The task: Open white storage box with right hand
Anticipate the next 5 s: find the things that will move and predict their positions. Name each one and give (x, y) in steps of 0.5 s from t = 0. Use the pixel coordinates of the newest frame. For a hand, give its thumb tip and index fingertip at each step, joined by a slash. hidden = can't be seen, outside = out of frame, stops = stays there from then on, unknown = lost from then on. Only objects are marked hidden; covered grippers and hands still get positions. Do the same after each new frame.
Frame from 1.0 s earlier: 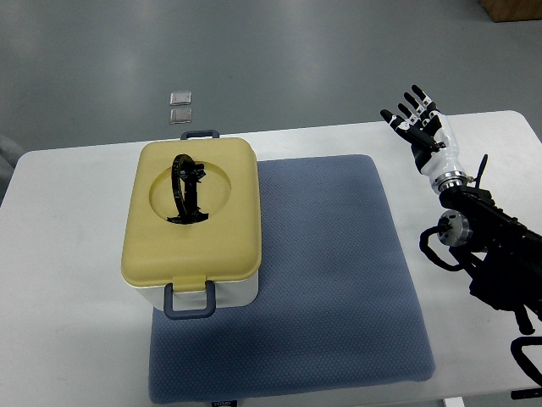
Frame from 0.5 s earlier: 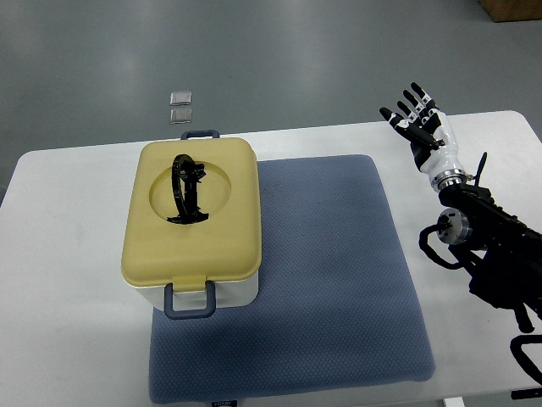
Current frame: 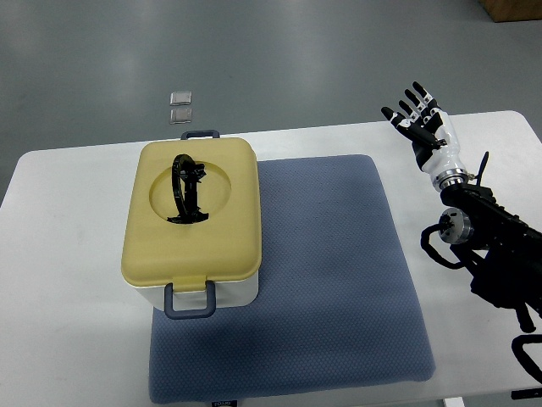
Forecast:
white and black robot hand: (383, 109)/(415, 83) (381, 109)/(412, 81) (388, 74)/(420, 35) (333, 51)/(363, 5) (267, 82)/(204, 2) (228, 149)/(141, 108) (229, 198)/(148, 178) (220, 193)/(148, 181) (208, 197)/(147, 192) (205, 193)/(164, 198) (200, 189)/(179, 199)

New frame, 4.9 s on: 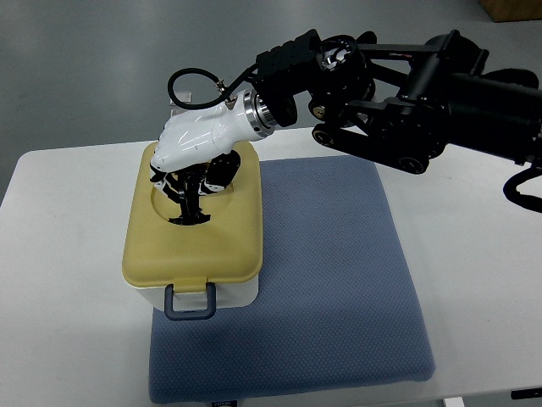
yellow lid with black handle: (194, 211) (199, 206) (226, 163) (296, 126) (339, 135) (361, 161) (359, 183) (349, 196) (339, 210) stops
white and black robot hand: (201, 190)/(179, 200) (199, 184)/(181, 194) (226, 136)/(207, 145) (303, 97)/(280, 104) (345, 108)/(324, 111) (368, 135)/(348, 138) (367, 159)/(347, 163) (359, 176)/(339, 181) (350, 193)/(331, 198) (339, 178)/(309, 162) (327, 158)/(285, 116)

